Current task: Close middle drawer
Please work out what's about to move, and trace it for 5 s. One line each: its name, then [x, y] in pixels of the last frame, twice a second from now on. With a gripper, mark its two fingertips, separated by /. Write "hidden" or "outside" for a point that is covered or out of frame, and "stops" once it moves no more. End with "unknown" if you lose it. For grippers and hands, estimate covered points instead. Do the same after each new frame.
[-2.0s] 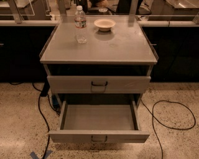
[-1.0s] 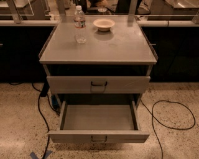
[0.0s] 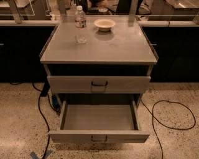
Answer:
gripper: outside outside outside outside outside outside outside outside outside [184, 134]/[193, 158] [181, 136]/[190, 158]

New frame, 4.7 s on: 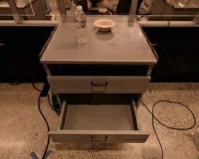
gripper: [184, 134]/[193, 158] [179, 138]/[189, 158] [175, 142]/[184, 158] [169, 146]/[179, 158] [163, 149]/[172, 158] [158, 152]/[168, 158] [158, 154]/[168, 158] [155, 156]/[165, 158] [153, 155]/[162, 158] [147, 152]/[156, 158] [141, 150]/[150, 158]

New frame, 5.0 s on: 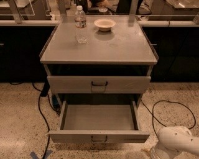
gray drawer with black handle: [99, 120] [99, 120] [99, 120] [99, 120] [99, 120] [99, 120] [99, 120] [99, 120] [99, 120] [99, 119] [99, 116]
gripper: [141, 150]/[150, 158] [140, 151]/[148, 158] [138, 151]/[146, 158] [140, 151]/[148, 158] [141, 150]/[148, 158] [144, 149]/[149, 158] [143, 148]/[148, 158] [141, 145]/[146, 158] [138, 141]/[144, 158] [135, 136]/[142, 158] [132, 131]/[140, 158]

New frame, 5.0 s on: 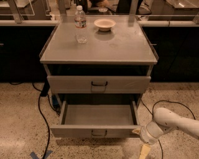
gray drawer with black handle: [99, 116] [99, 114] [99, 114] [99, 113] [99, 110] [99, 107] [99, 104] [99, 102] [99, 100] [99, 97] [99, 95]
gripper: [132, 131]/[140, 158] [131, 131]/[138, 158] [130, 131]/[136, 158] [129, 130]/[133, 157] [129, 127]/[130, 153] [129, 124]/[126, 149] [129, 120]/[123, 145] [128, 117]/[121, 141] [127, 114]/[118, 136] [125, 111]/[115, 131] [123, 109]/[112, 128]

